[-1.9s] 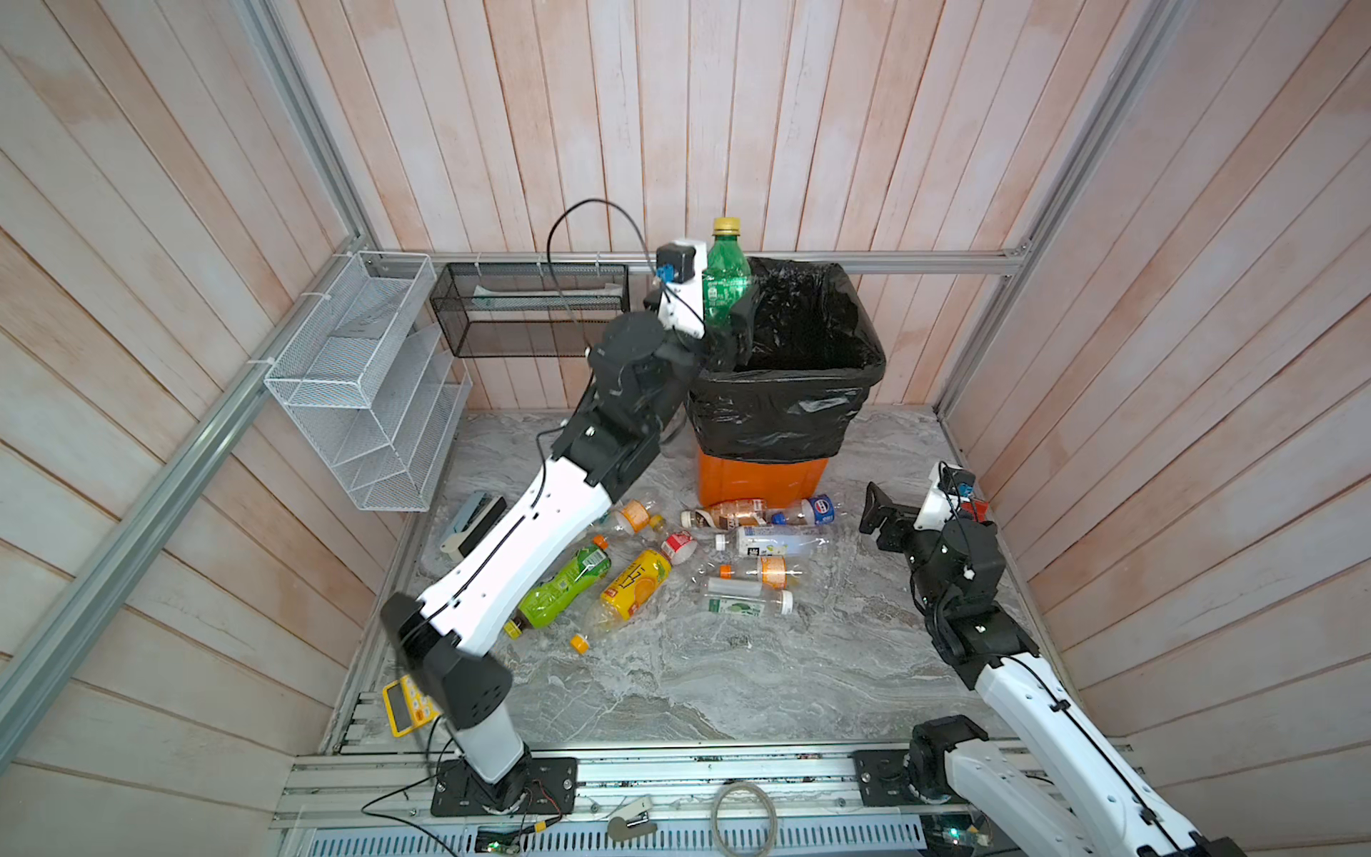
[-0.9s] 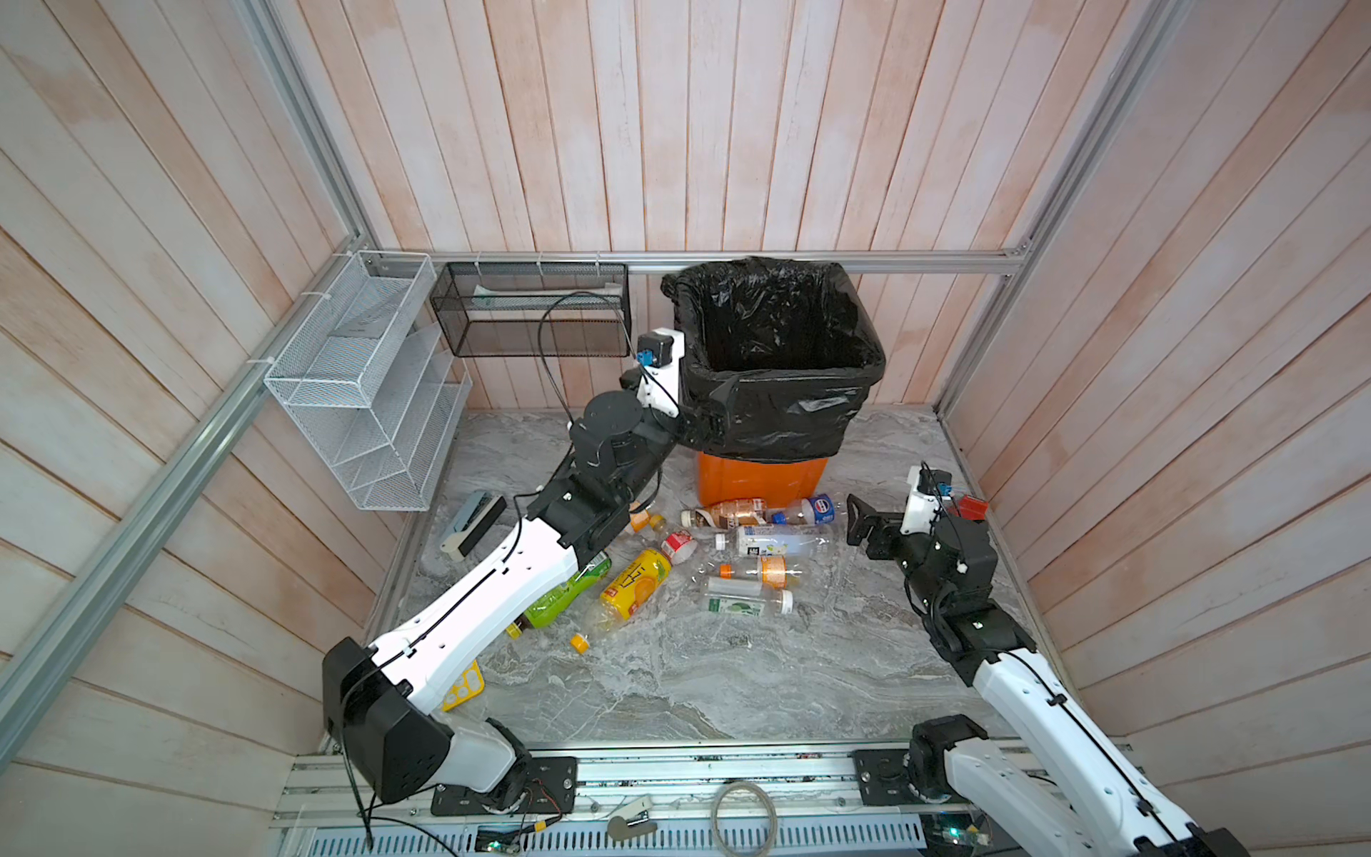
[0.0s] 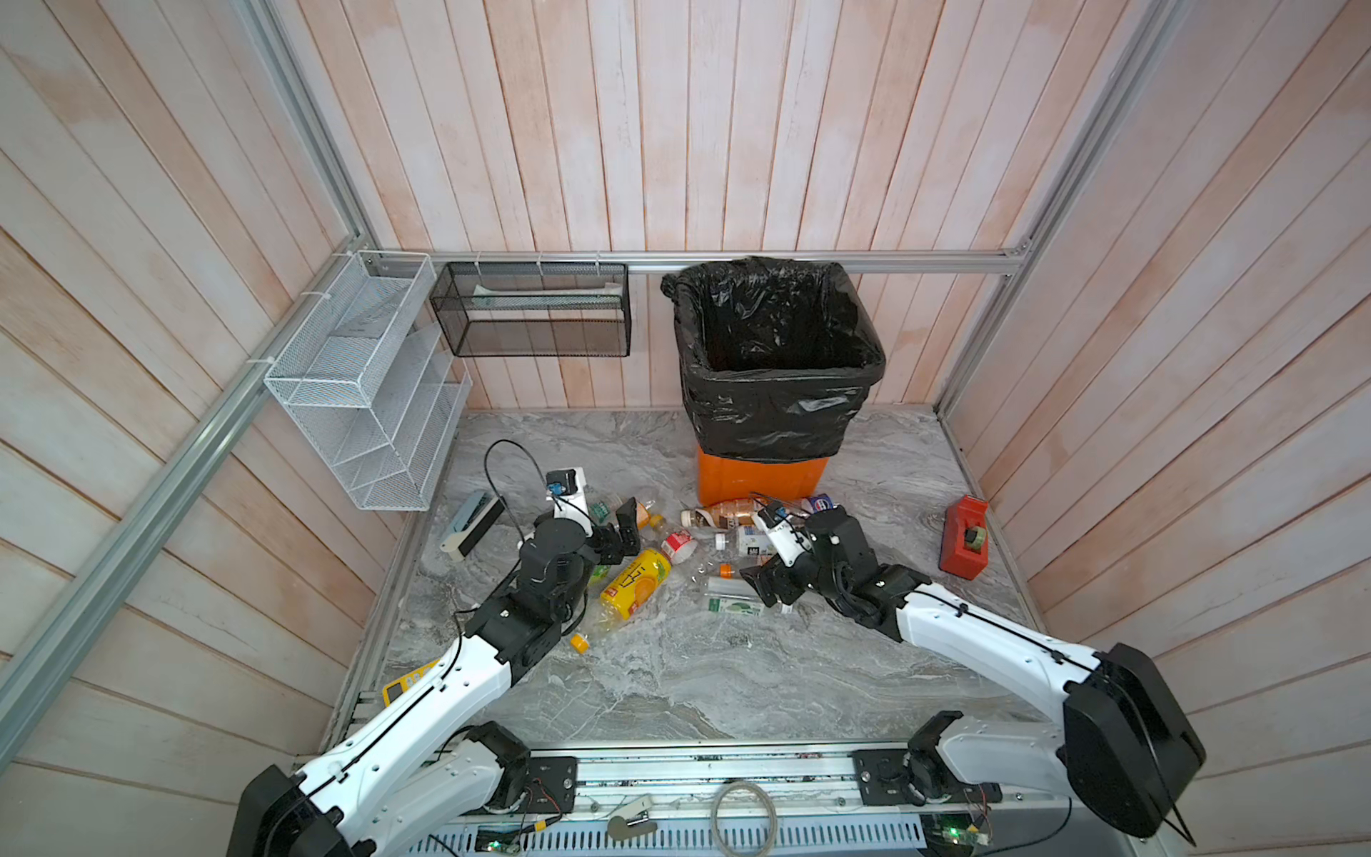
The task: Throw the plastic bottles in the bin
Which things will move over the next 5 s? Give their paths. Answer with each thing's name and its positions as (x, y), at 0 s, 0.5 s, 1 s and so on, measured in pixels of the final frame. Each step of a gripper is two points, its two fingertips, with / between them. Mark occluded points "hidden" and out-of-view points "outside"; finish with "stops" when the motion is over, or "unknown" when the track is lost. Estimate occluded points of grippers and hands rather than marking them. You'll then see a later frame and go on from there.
clear square bottle with green label: (745, 598) (746, 602) (747, 606) (755, 585) (819, 492) (859, 257) (760, 358) stops
left gripper: (604, 510)/(632, 499) (598, 522)/(624, 511) (592, 533)/(616, 523) (590, 538)/(613, 529) (590, 545)/(614, 535) (596, 553)/(619, 544) (598, 557)/(619, 548) (611, 566)/(632, 561) (630, 565)/(651, 585) (631, 578)/(655, 612) (628, 592)/(654, 621)
right gripper: (741, 572)/(769, 604) (740, 579)/(751, 612) (739, 586)/(734, 620) (746, 567)/(752, 606) (805, 486)/(836, 505) (840, 253)/(878, 261) (816, 300)/(812, 339) (857, 330)/(853, 366) (876, 387)/(871, 429) (867, 421)/(858, 468) (870, 443)/(862, 488)

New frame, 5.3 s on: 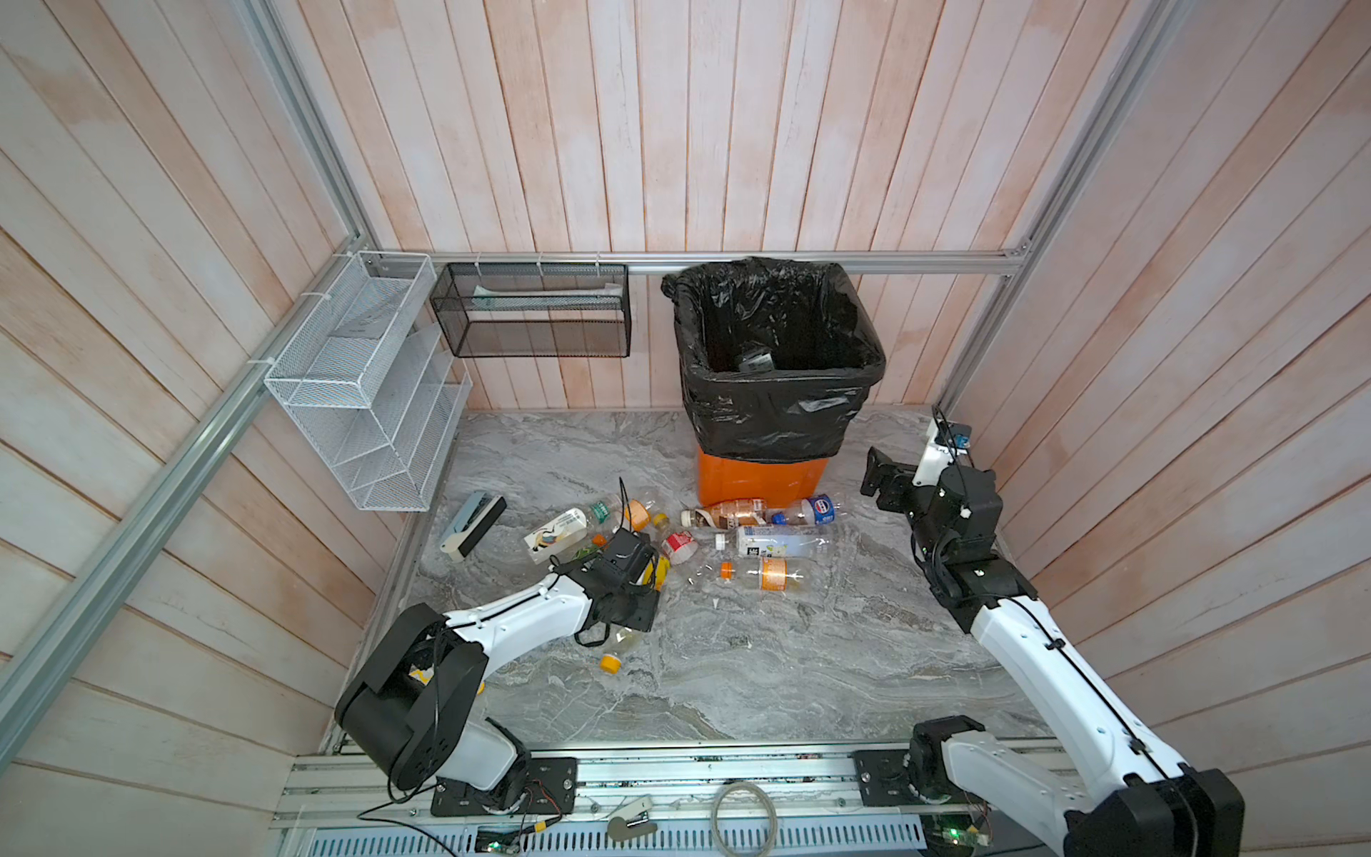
yellow label bottle: (636, 606) (636, 561) (653, 358) hidden hidden hidden hidden hidden hidden hidden hidden
clear bottle with orange cap and label: (771, 572) (771, 572) (771, 572) (771, 572) (771, 572) (771, 572) (771, 572) (771, 572) (769, 577) (762, 579) (787, 540)
left gripper: (623, 602)/(651, 621) (620, 557)/(651, 568) (632, 376)/(681, 375) (696, 320)/(737, 325) (724, 321)/(771, 321) (677, 467)/(709, 452) (628, 504)/(657, 490) (605, 526)/(632, 515) (599, 533)/(627, 522) (596, 535)/(623, 525) (594, 541)/(620, 532)
right gripper: (872, 448)/(863, 493) (881, 465)/(869, 508) (881, 491)/(870, 534) (878, 496)/(868, 541) (861, 503)/(857, 548) (812, 523)/(818, 559) (775, 550)/(791, 584) (754, 570)/(775, 600) (747, 587)/(767, 617) (748, 588)/(769, 619) (772, 550)/(805, 558)

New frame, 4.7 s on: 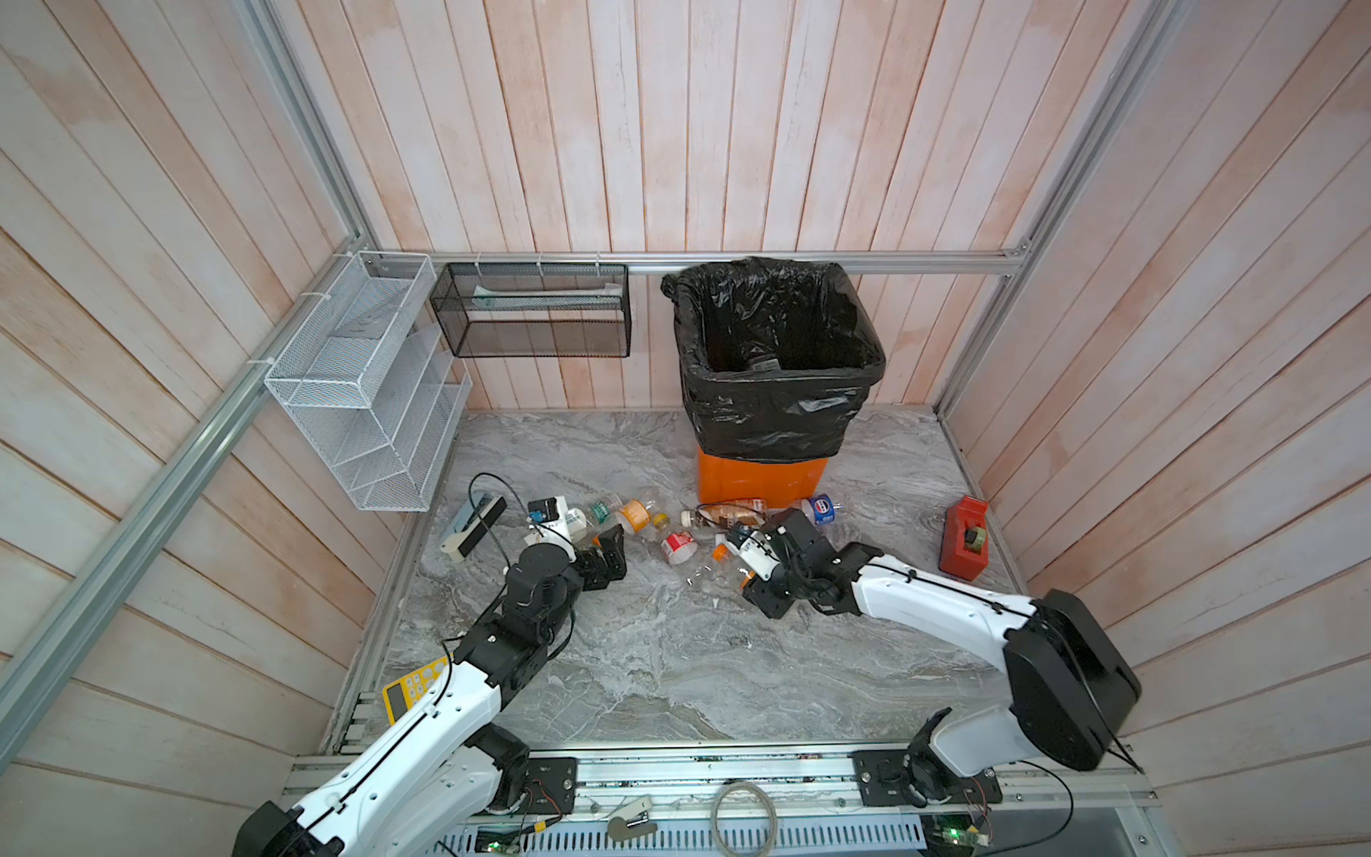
clear bottle with orange cap and label: (758, 578) (805, 514) (820, 354) (801, 354) (795, 366) stops
lime green label bottle: (561, 587) (561, 587) (561, 587) (561, 587) (561, 587) hidden hidden (568, 602) (587, 605) (610, 610) (603, 512)
left gripper: (596, 536)/(621, 527) (593, 544)/(619, 536) (597, 550)/(623, 541) (598, 552)/(622, 544) (590, 551)/(612, 548) (595, 552)/(617, 568) (592, 564)/(619, 587) (584, 576)/(617, 600) (590, 586)/(624, 605) (598, 596)/(632, 608) (580, 502)/(624, 498)
right gripper: (750, 585)/(771, 615) (786, 527)/(827, 521) (797, 366)/(841, 369) (801, 321)/(809, 357) (858, 336)/(854, 374) (880, 391)/(870, 434) (879, 455)/(870, 497) (880, 481)/(872, 520) (880, 488)/(872, 527) stops

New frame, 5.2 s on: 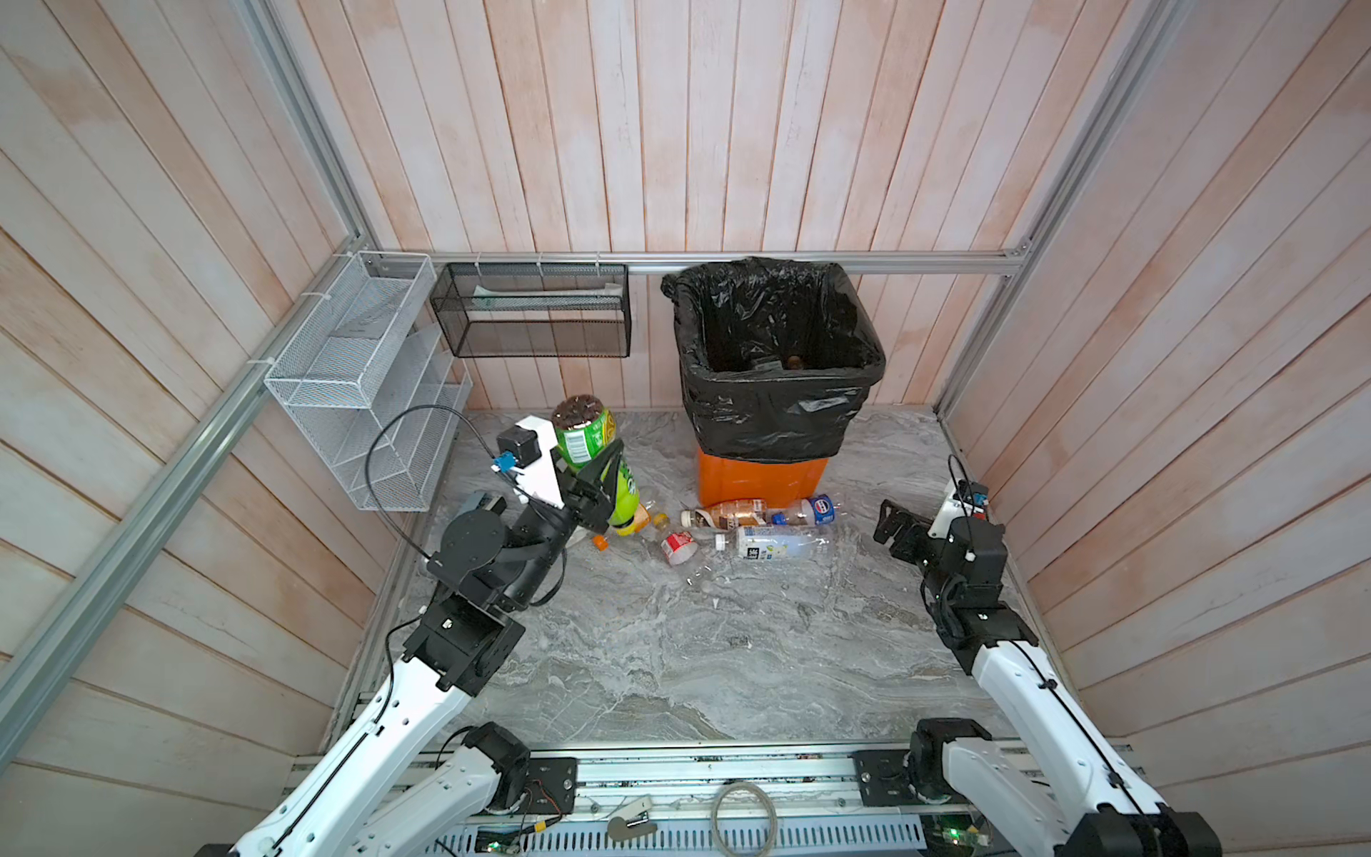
lime green label bottle: (598, 463) (728, 255) hidden hidden hidden hidden hidden hidden hidden hidden hidden
clear bottle with white cap and label: (778, 542) (778, 542) (778, 542) (778, 542) (778, 542) (778, 542) (780, 548) (796, 567) (842, 557) (951, 407) (905, 371)
left gripper: (570, 454)/(619, 443) (709, 240)/(763, 223) (712, 275)/(756, 288) (675, 316)/(724, 326) (646, 420)/(688, 408) (623, 469)/(653, 454) (609, 487)/(635, 475) (598, 496)/(623, 486) (578, 497)/(599, 488) (553, 499)/(575, 488) (553, 501)/(576, 497)
right gripper: (885, 501)/(876, 540) (876, 497)/(870, 538) (872, 500)/(866, 540) (858, 506)/(853, 542) (831, 516)/(828, 544) (811, 517)/(816, 548) (799, 523)/(815, 561) (806, 538)/(830, 581) (846, 524)/(865, 568) (971, 368)/(947, 430) (972, 317)/(947, 378)

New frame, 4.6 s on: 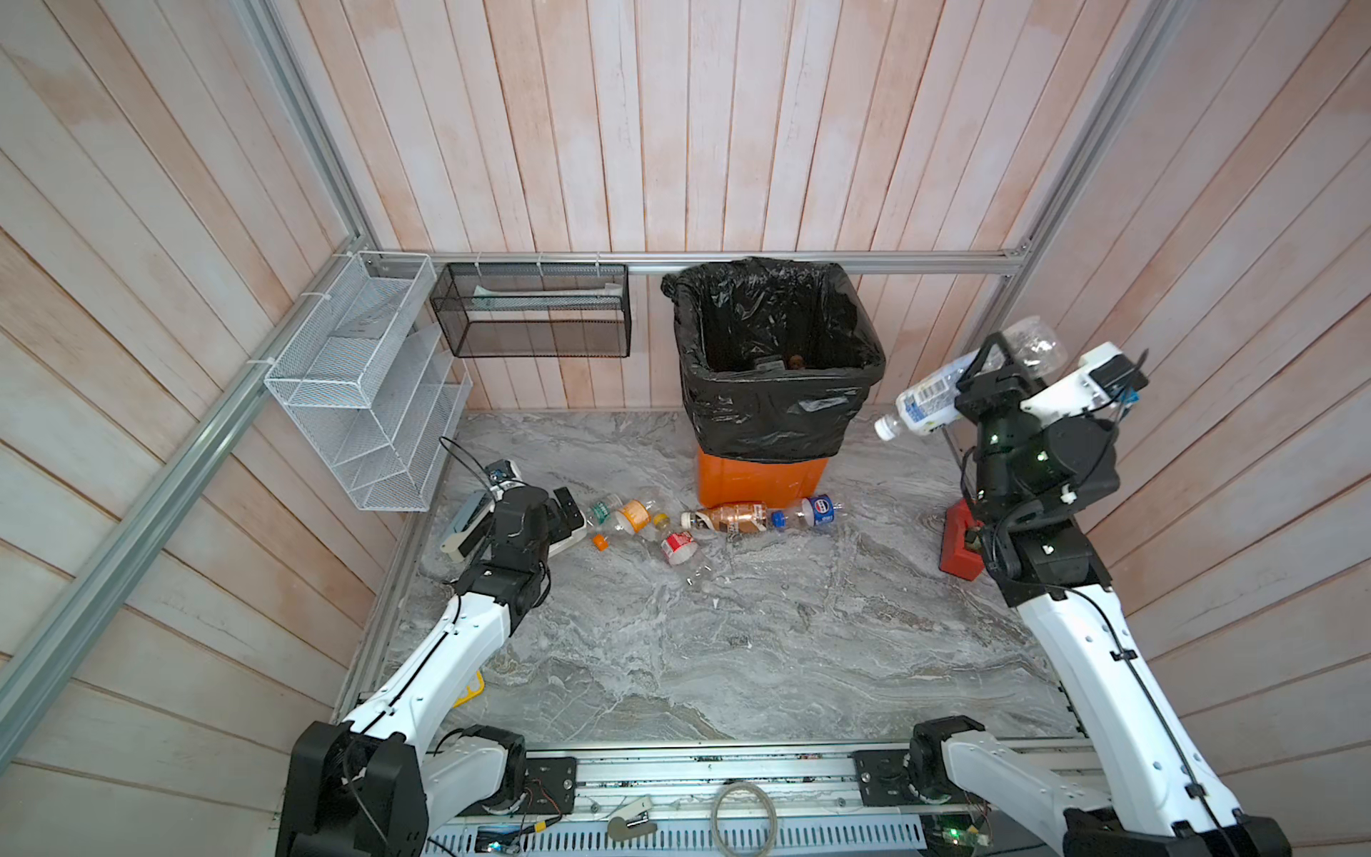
clear bottle with white cap and label: (973, 377) (888, 370) (803, 362) (752, 358) stops
clear bottle with teal and cream label: (566, 529) (566, 529) (566, 529) (566, 529) (567, 531) (569, 531) (565, 519) (590, 402) (623, 258) (675, 257) (732, 292)
left gripper: (548, 499)/(570, 488) (554, 502)/(577, 499) (560, 504)/(585, 510) (562, 513)/(586, 531) (558, 527)/(585, 551) (555, 534)/(583, 560) (550, 525)/(578, 541) (577, 422)/(611, 429) (612, 295)/(655, 297) (630, 310)/(670, 305) (643, 359)/(677, 349)
right gripper: (996, 336)/(964, 403) (966, 312)/(943, 371) (937, 287)/(921, 340) (936, 326)/(925, 367) (952, 391)/(943, 423) (950, 408)/(941, 436) (944, 416)/(937, 444) (937, 431)/(932, 458) (931, 447)/(926, 473) (912, 465)/(910, 489) (890, 484)/(890, 507)

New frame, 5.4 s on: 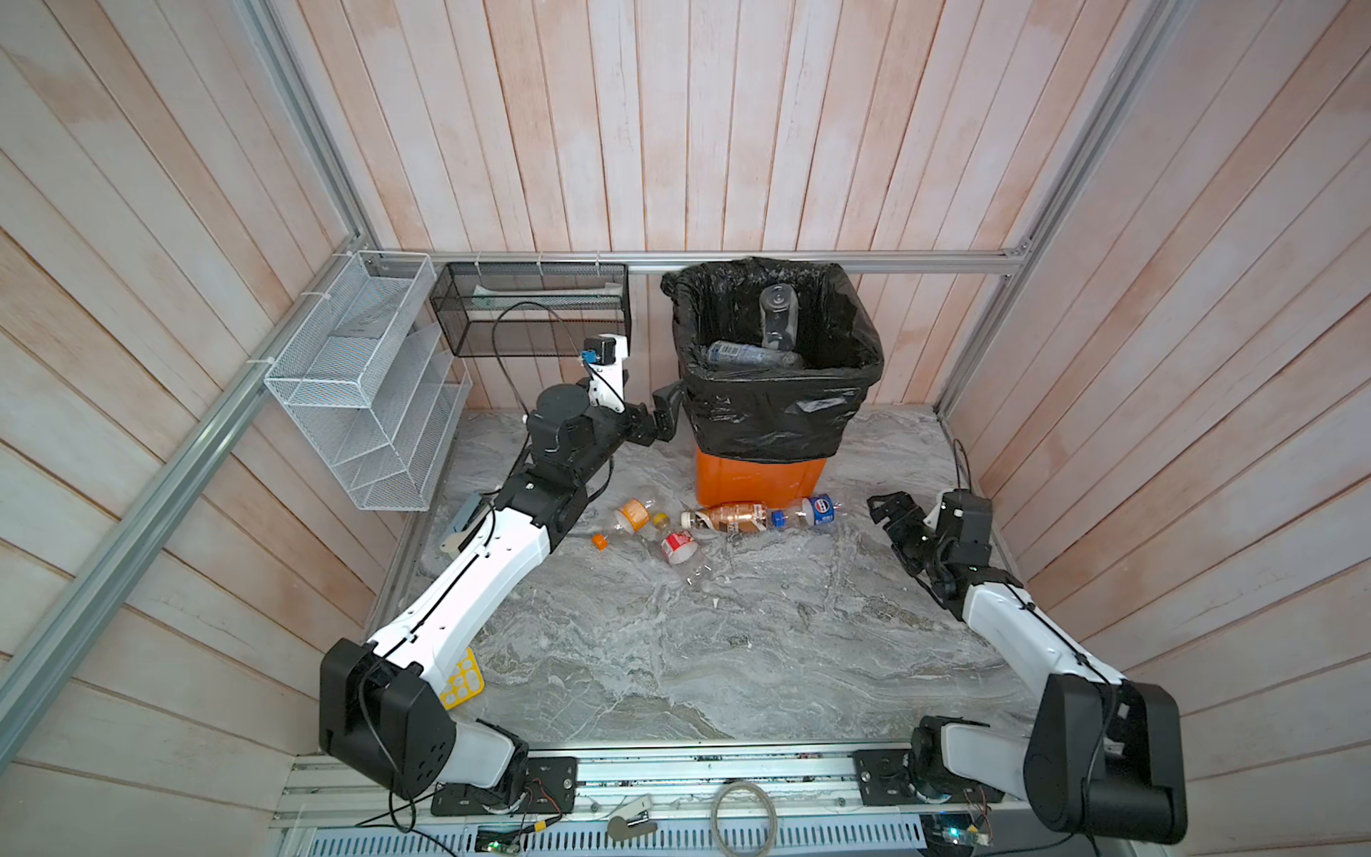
clear bottle with blue cap and label: (812, 512) (812, 512) (815, 513) (831, 518) (860, 506) (911, 382) (934, 234) hidden hidden hidden hidden
left gripper: (653, 399)/(683, 384) (627, 437)/(652, 424) (606, 468)/(627, 457) (601, 470)/(620, 462) (593, 475)/(613, 467) (593, 485)/(613, 480) (598, 502)/(619, 501) (619, 513)/(639, 523) (641, 525)/(660, 544) (662, 532)/(681, 555) (675, 536)/(694, 561)
right gripper: (872, 499)/(874, 521) (844, 496)/(850, 521) (823, 494)/(833, 522) (828, 500)/(843, 529) (856, 490)/(870, 518) (912, 370)/(919, 406) (932, 230)/(931, 281) (910, 265)/(908, 315) (889, 300)/(885, 349) (903, 392)/(896, 430) (913, 446)/(904, 476)

